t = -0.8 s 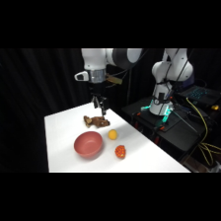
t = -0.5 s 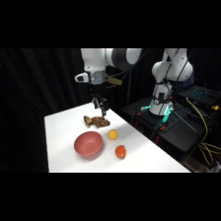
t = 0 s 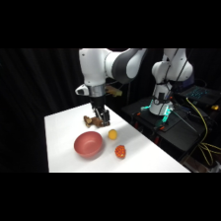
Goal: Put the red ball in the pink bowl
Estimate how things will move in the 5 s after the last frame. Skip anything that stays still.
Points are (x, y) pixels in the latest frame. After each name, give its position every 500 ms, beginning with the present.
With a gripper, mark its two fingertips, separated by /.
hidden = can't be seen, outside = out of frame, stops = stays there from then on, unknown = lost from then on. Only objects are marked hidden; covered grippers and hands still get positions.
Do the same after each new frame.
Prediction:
red bumpy ball: (120, 152) (120, 152) (120, 152) (120, 152) (119, 153) (118, 153) (113, 143) (100, 130) (92, 130) (89, 136) (86, 143)
robot gripper: (106, 126)/(98, 117) (117, 146)/(105, 135) (124, 151)/(112, 141) (130, 155)/(118, 146) (125, 155)/(117, 148) (122, 154)/(115, 149) (116, 144)/(110, 139) (103, 130)/(98, 126) (95, 129)/(90, 124) (92, 133)/(87, 127) (89, 136)/(83, 130)

